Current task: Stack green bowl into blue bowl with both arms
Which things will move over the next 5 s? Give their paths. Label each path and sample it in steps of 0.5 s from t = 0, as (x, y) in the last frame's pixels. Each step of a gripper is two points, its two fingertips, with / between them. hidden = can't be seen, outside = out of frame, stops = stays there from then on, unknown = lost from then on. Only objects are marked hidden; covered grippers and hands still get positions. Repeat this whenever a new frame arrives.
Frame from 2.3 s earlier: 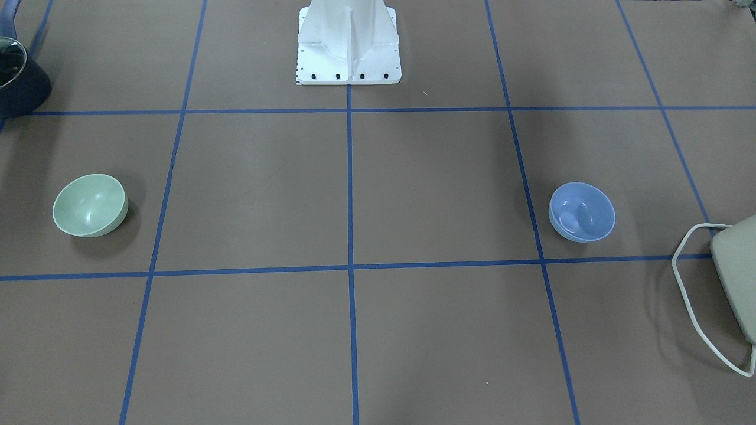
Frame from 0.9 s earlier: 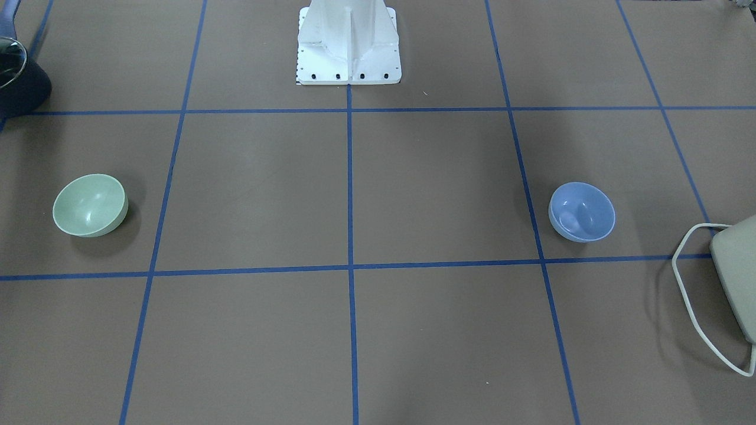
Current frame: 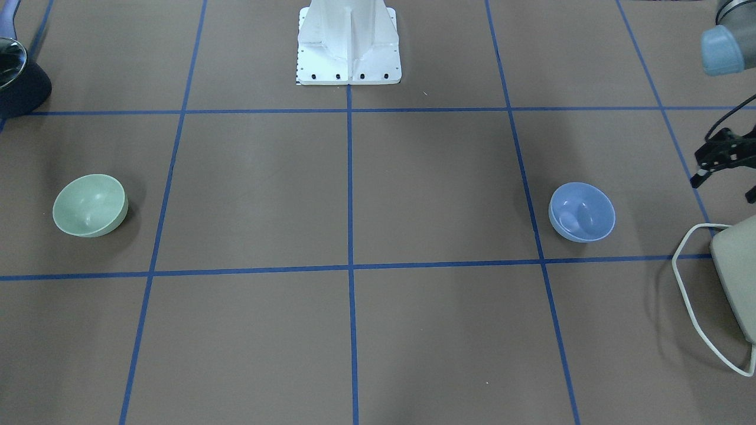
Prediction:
blue bowl: (581, 212) (581, 212) (581, 212) (575, 211) (567, 209) (527, 210) (458, 210) (415, 202) (372, 195) (347, 190) (348, 189)
robot's left gripper: (751, 199)/(699, 185) (674, 213)/(631, 206) (638, 226)/(604, 221) (618, 228)/(607, 226) (609, 225)/(608, 225) (578, 216)/(577, 216) (468, 208)/(466, 208) (395, 192)/(393, 192) (381, 190)/(379, 190) (380, 189)/(378, 189) (387, 189)/(371, 189)
robot's right gripper: outside (3, 197)/outside (5, 196)/outside (7, 197)/outside stops

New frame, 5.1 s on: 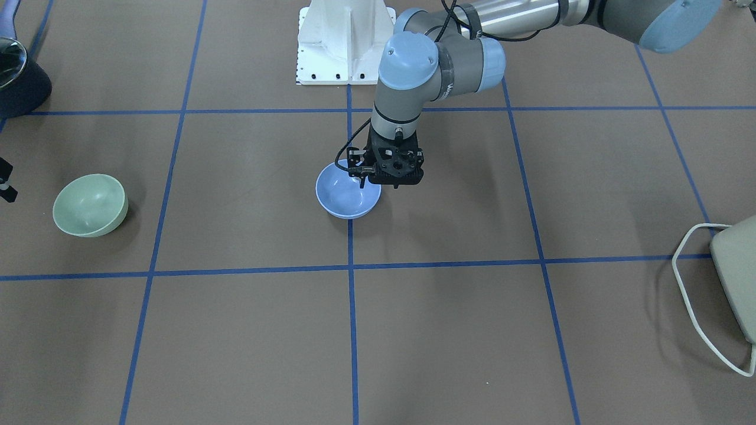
green bowl: (90, 205) (90, 205) (90, 205) (90, 205) (90, 205) (90, 205) (93, 205) (101, 204) (147, 200) (235, 194) (285, 185)
robot's left gripper: (392, 188)/(367, 187) (476, 178)/(431, 173) (686, 180)/(631, 169) outside outside outside outside outside outside outside outside
robot's right gripper: (13, 198)/outside (12, 197)/outside (14, 190)/outside (33, 185)/outside (52, 189)/(3, 200) (72, 200)/(30, 211) (72, 205)/(48, 212) (67, 211)/(65, 212) (96, 220)/(95, 221) (202, 207)/(200, 208) (261, 175)/(259, 175)

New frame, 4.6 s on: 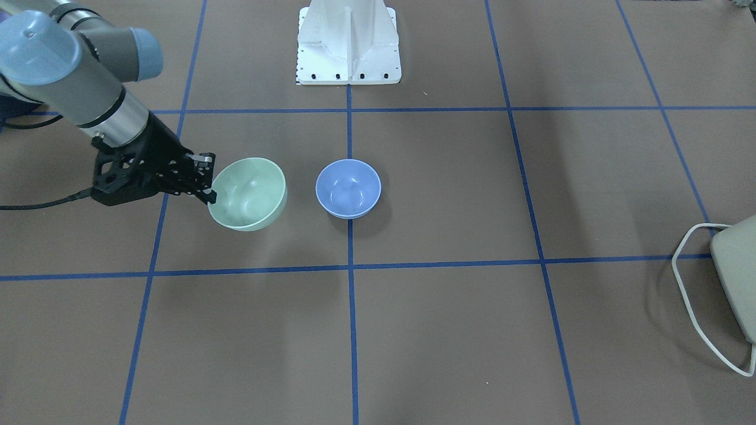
green bowl: (247, 194) (291, 184) (335, 174) (352, 174) (349, 182) stops
robot's right gripper: (213, 203)/(211, 203) (269, 172)/(267, 173) (318, 168)/(316, 168) (322, 178)/(320, 178) (320, 186)/(318, 186) (319, 188)/(317, 188) (323, 189)/(321, 189) (323, 193)/(301, 193) (248, 227)/(199, 230) (52, 235)/outside outside

